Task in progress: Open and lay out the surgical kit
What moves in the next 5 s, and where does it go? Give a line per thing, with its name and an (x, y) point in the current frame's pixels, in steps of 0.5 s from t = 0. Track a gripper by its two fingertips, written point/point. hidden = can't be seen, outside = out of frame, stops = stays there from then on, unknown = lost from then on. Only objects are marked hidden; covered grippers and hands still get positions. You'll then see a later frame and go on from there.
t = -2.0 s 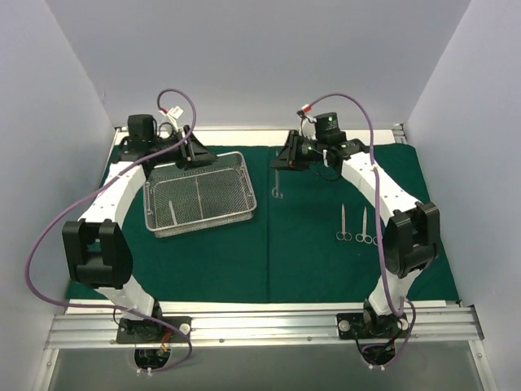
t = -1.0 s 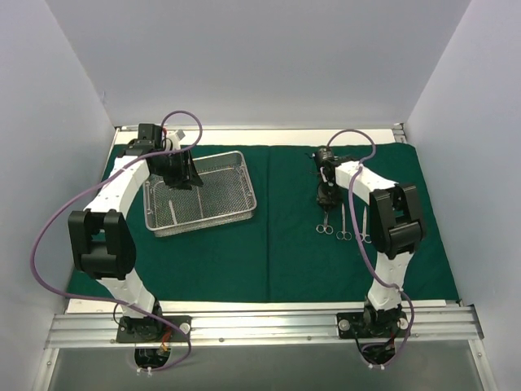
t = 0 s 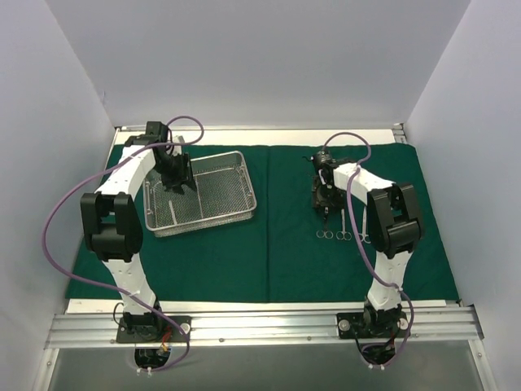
steel scalpel handle: (173, 213) (173, 213) hidden (173, 213) (184, 201) (195, 189) (240, 178) (253, 177) (255, 177) (258, 178) (296, 214)
left gripper: (183, 194)/(196, 191) (172, 210)/(185, 207) (168, 223)/(181, 219) (175, 222)/(178, 221) (185, 210)/(188, 209) (196, 198)/(200, 197) (240, 185)/(242, 183) (252, 183)/(254, 181) (252, 183)/(255, 181) (249, 185)/(255, 179) (220, 180)/(226, 173)
right gripper: (321, 218)/(331, 218) (316, 197)/(335, 199) (312, 183)/(339, 187) (315, 182)/(343, 187) (309, 181)/(335, 184) (301, 180)/(325, 182) (259, 174)/(275, 174) (251, 171)/(263, 173) (252, 171)/(256, 173) (256, 173)/(259, 174) (294, 212)/(297, 212)

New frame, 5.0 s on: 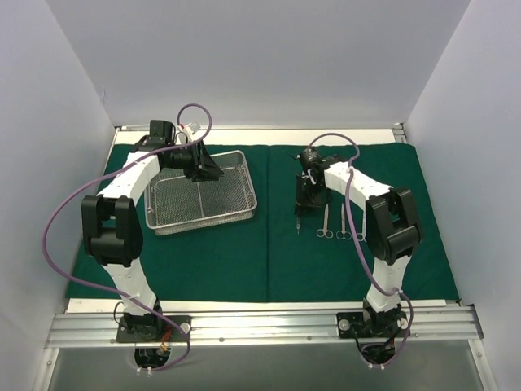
left gripper: (218, 180)/(224, 173) (219, 181)/(224, 174) (217, 181)/(224, 174) (215, 177)/(226, 171) (223, 176)/(234, 171) (227, 179)/(238, 175) stops
right gripper: (296, 214)/(300, 214) (301, 216)/(305, 216) (303, 217)/(310, 217) (296, 206)/(316, 207) (303, 194)/(328, 195) (315, 199)/(341, 200) (318, 200)/(344, 202) stops

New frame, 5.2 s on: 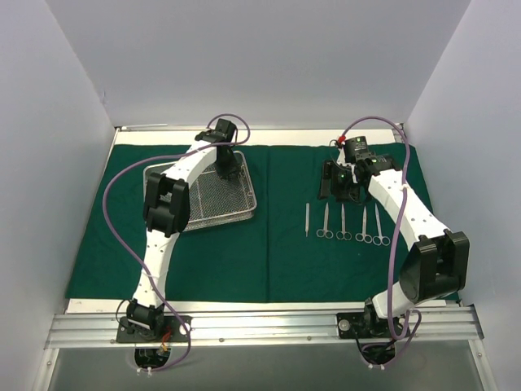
steel tweezers: (242, 177) (242, 177) (240, 176) (236, 176) (231, 177) (226, 169) (251, 166) (260, 168) (266, 176) (272, 177) (273, 175)
left gripper: (230, 180)/(240, 177) (230, 179)/(242, 176) (232, 179)/(239, 177) (231, 180)/(234, 178) (229, 181)/(232, 180) (223, 174)/(226, 173) (249, 170)/(251, 167) (258, 171)/(260, 169) (263, 179)/(265, 175) (264, 183)/(267, 179) (266, 183)/(269, 179)
right gripper: (320, 198)/(347, 201) (319, 199)/(346, 201) (320, 199)/(346, 202) (320, 198)/(347, 202) (321, 198)/(348, 202) (311, 187)/(334, 191) (275, 158)/(285, 167) (265, 149)/(271, 159) (262, 159)/(265, 163) (266, 162)/(268, 164) (267, 159)/(269, 162)

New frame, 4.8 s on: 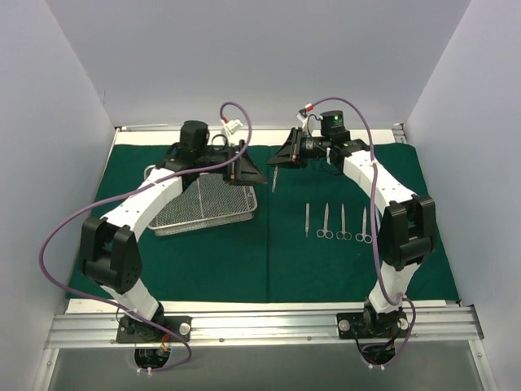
steel tweezers: (275, 177) (271, 172) (268, 167) (269, 165) (265, 178) hidden hidden hidden (280, 197) (298, 210) (298, 215)
left gripper: (265, 184)/(268, 180) (268, 182)/(271, 179) (270, 183)/(273, 180) (267, 186)/(269, 183) (261, 198)/(264, 196) (257, 221)/(260, 218) (250, 232)/(253, 230) (222, 202)/(235, 197) (197, 180)/(218, 172) (188, 184)/(211, 176) (191, 184)/(214, 177)
right gripper: (269, 162)/(271, 165) (265, 157)/(267, 159) (262, 151)/(264, 153) (268, 148)/(278, 151) (278, 178)/(299, 195) (269, 191)/(286, 227) (255, 206)/(269, 243) (268, 206)/(277, 223) (283, 206)/(287, 208) (297, 214)/(300, 214) (296, 219)/(300, 219)

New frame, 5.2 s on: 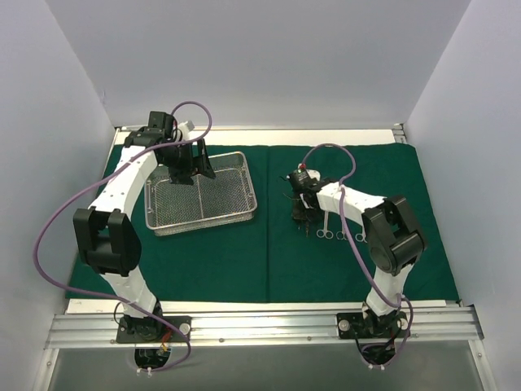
steel tweezers: (229, 215) (229, 215) (229, 215) (229, 215) (229, 215) (229, 215) (229, 215) (229, 215) (229, 215) (229, 212) (233, 200)
left gripper: (192, 184)/(215, 178) (197, 189)/(218, 182) (196, 187)/(218, 183) (181, 183)/(207, 180) (149, 183)/(178, 173) (148, 195)/(176, 182) (147, 203)/(175, 189) (147, 209)/(175, 195) (146, 215)/(175, 201) stops
right gripper: (296, 220)/(300, 220) (291, 221)/(305, 222) (286, 207)/(304, 210) (279, 186)/(289, 190) (239, 175)/(255, 194) (233, 190)/(249, 203) (230, 199)/(244, 208) (229, 204)/(241, 212) (228, 209)/(237, 216) (232, 212)/(235, 214) (235, 200)/(238, 202)

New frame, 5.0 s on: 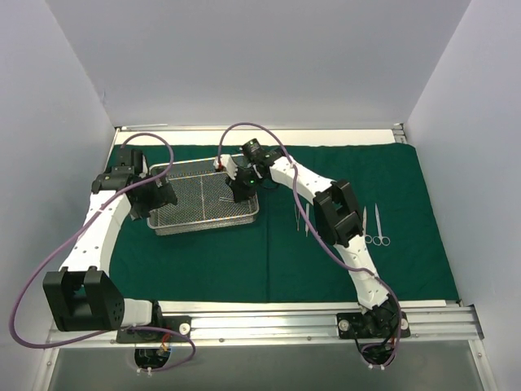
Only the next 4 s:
steel tweezers: (233, 200) (228, 186) (246, 176) (277, 190) (286, 204) (287, 211) (285, 216) stops
left gripper: (149, 217)/(177, 203) (152, 215)/(179, 201) (153, 210)/(179, 197) (156, 208)/(181, 195) (158, 209)/(183, 196) (159, 209)/(183, 196) (159, 209)/(183, 196) (160, 207)/(184, 194) (162, 206)/(185, 193)
right gripper: (235, 200)/(239, 202) (229, 187)/(232, 189) (246, 175)/(249, 177) (277, 188)/(281, 190) (285, 204)/(289, 205) (285, 211)/(289, 212) (283, 213)/(290, 213) (279, 202)/(292, 203) (276, 191)/(294, 192)

